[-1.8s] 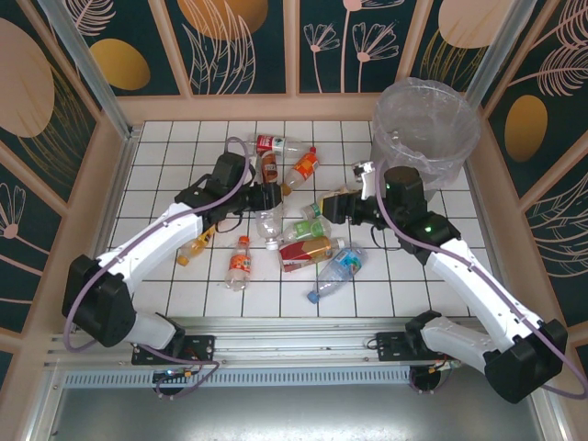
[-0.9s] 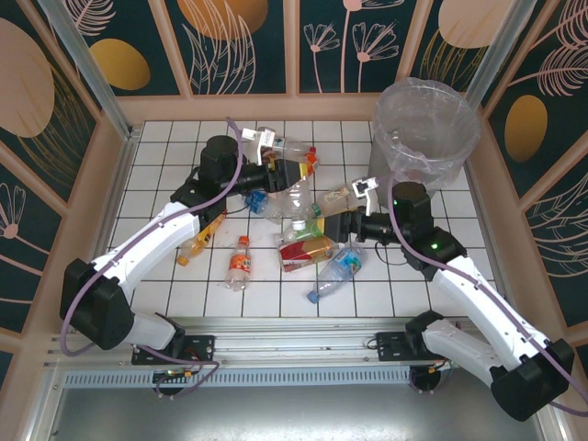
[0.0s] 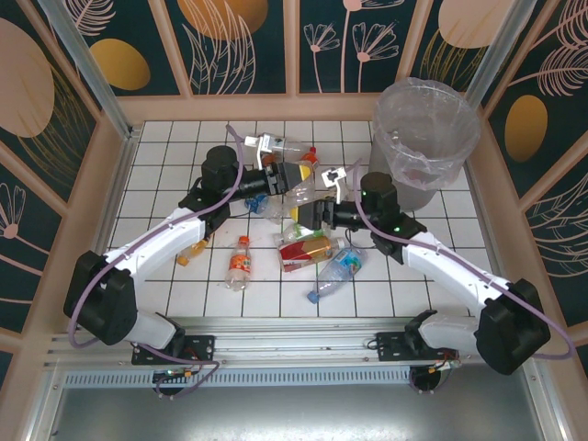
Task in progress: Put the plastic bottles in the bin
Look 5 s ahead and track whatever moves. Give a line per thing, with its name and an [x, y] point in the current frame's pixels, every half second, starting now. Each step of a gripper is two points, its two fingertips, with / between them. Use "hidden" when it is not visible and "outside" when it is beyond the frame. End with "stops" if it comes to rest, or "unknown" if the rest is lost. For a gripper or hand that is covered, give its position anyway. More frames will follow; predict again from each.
clear bottle with white cap: [300, 189] [300, 189] [322, 185] [370, 145] [410, 110] [424, 109] [420, 134] [418, 147] hidden hidden hidden
robot's left gripper: [300, 171]/[308, 171] [300, 172]/[307, 172] [293, 172]/[308, 173] [286, 164]/[302, 182] [281, 169]/[299, 191] [281, 170]/[299, 192] [280, 174]/[298, 194] [280, 174]/[298, 195] [280, 174]/[298, 194] [275, 171]/[296, 190] [254, 190]/[283, 195]
robot's right gripper: [292, 212]/[302, 208] [290, 209]/[299, 206] [304, 204]/[314, 201] [356, 159]/[374, 156] [403, 116]/[425, 116] [411, 116]/[431, 116] [418, 130]/[439, 130] [420, 136]/[445, 137] [421, 136]/[447, 137] [418, 115]/[442, 118] [370, 147]/[391, 145]

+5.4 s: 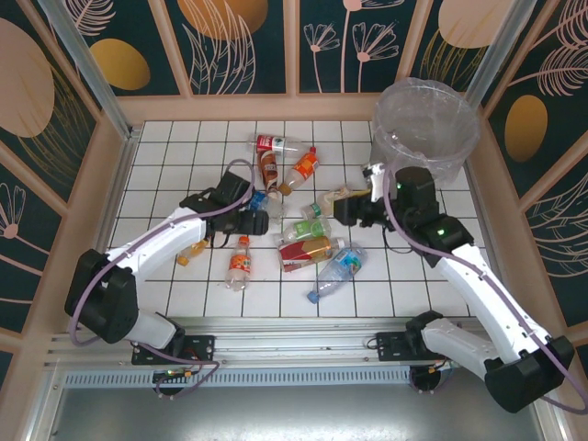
clear bottle with orange cap and label: [239, 266] [239, 266] [239, 266] [239, 266] [247, 253] [267, 220] [275, 211] [277, 209] [297, 190] [350, 140] [401, 110]
robot's left gripper: [233, 222]/[261, 224] [217, 272]/[246, 271] [225, 276]/[250, 274] [227, 279]/[249, 278] [235, 272]/[252, 270] [263, 234]/[276, 233] [272, 228]/[283, 228] [275, 226]/[286, 226] [275, 212]/[293, 217] [288, 156]/[307, 173] [293, 163]/[311, 181]
robot's right gripper: [333, 203]/[350, 197] [322, 210]/[338, 203] [320, 211]/[337, 205] [320, 209]/[337, 204] [316, 207]/[333, 206] [295, 202]/[309, 206] [273, 204]/[286, 206] [269, 204]/[279, 206] [282, 194]/[291, 195] [335, 137]/[349, 134] [392, 100]/[412, 98]

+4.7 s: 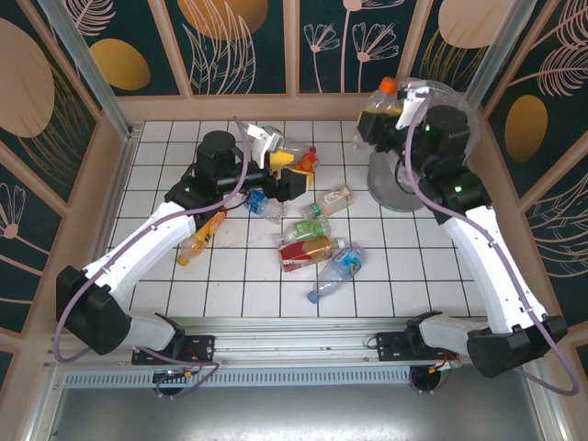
clear bottle with orange cap and label: [377, 116] [418, 106] [422, 110] [405, 121] [403, 133] [407, 141] [407, 141] stops
robot's right gripper: [363, 113]/[380, 110] [403, 96]/[423, 94] [410, 107]/[428, 107] [390, 121]/[406, 123] [391, 122]/[413, 125] [403, 130]/[421, 132] [398, 141]/[417, 142] [396, 145]/[415, 145] [404, 143]/[421, 143] [401, 128]/[408, 129] [393, 141]/[394, 141]

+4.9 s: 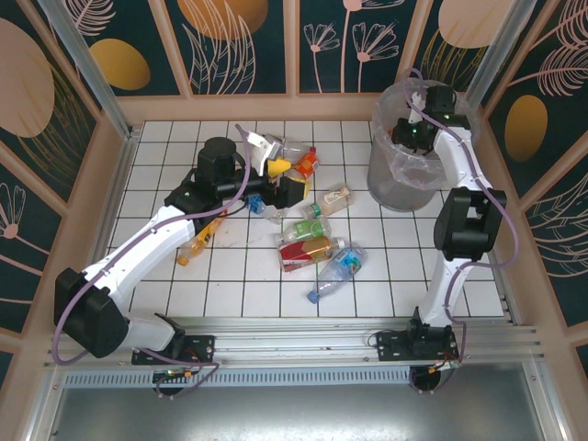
bottle with red and gold label: [309, 253] [309, 253] [309, 253] [309, 253] [309, 253] [309, 253] [310, 252] [310, 252] [314, 244] [320, 231] [330, 217]
robot's left gripper: [291, 166]/[309, 184] [292, 166]/[310, 185] [292, 166]/[310, 185] [290, 165]/[309, 184] [280, 163]/[303, 180] [268, 195]/[291, 213] [284, 231]/[302, 250] [291, 243]/[305, 263] [287, 247]/[303, 267] [295, 235]/[310, 249] [313, 227]/[329, 236]
robot's right gripper: [394, 137]/[395, 138] [388, 153]/[390, 153] [388, 146]/[391, 147] [401, 123]/[410, 125] [403, 133]/[413, 135] [351, 181]/[365, 179] [358, 190]/[373, 187] [359, 190]/[375, 187] [359, 191]/[375, 188] [357, 192]/[372, 193] [349, 183]/[367, 190]

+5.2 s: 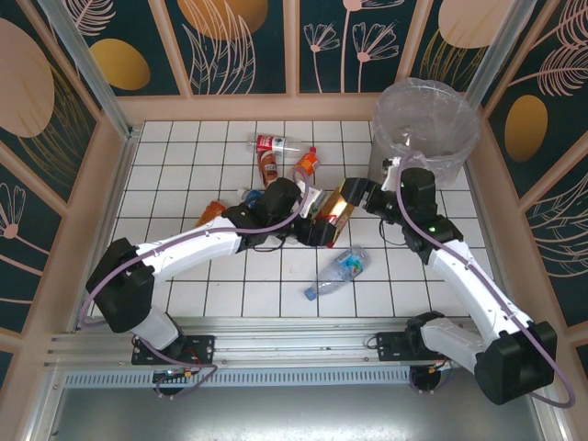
bottle with red and gold label: [335, 212] [337, 205] [338, 204] [359, 168] [396, 125] [426, 110] [433, 123] [437, 130] [434, 131] [438, 131] [419, 139]
robot's left gripper: [319, 225]/[334, 232] [324, 218]/[339, 224] [323, 216]/[342, 223] [317, 200]/[338, 219] [296, 179]/[320, 202] [288, 169]/[310, 191] [284, 168]/[307, 188] [286, 174]/[308, 194] stops
robot's right gripper: [342, 184]/[359, 190] [331, 187]/[350, 193] [332, 187]/[345, 192] [346, 152]/[363, 153] [399, 97]/[425, 99] [421, 88]/[448, 90] [430, 106]/[456, 106] [439, 118]/[465, 118] [428, 126]/[458, 125] [433, 123]/[456, 125] [414, 121]/[437, 126]

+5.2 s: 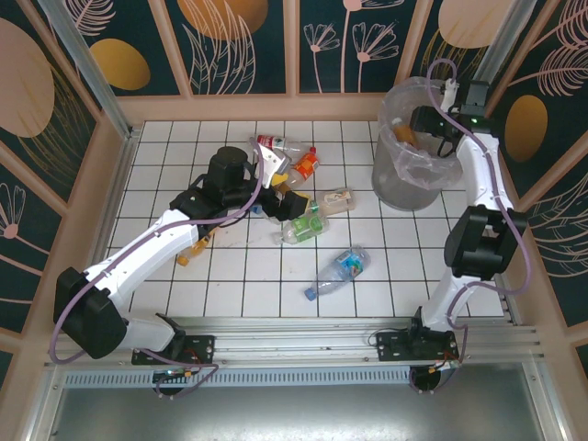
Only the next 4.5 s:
bottle with green label: [303, 229] [303, 229] [303, 229] [303, 229] [303, 229] [303, 229] [303, 229] [305, 230] [311, 224] [318, 215]
robot's left gripper: [288, 177]/[309, 198] [288, 178]/[309, 198] [288, 178]/[309, 198] [288, 178]/[309, 198] [289, 191]/[310, 207] [289, 207]/[309, 221] [287, 219]/[305, 233] [289, 227]/[306, 240] [295, 237]/[308, 245] [312, 216]/[326, 220]
robot's right gripper: [417, 119]/[440, 123] [425, 116]/[442, 121] [404, 140]/[417, 143] [403, 136]/[415, 139] [416, 125]/[434, 129] [376, 173]/[392, 174] [361, 199]/[376, 199] [360, 197]/[375, 196] [359, 197]/[372, 199] [339, 199]/[353, 203]

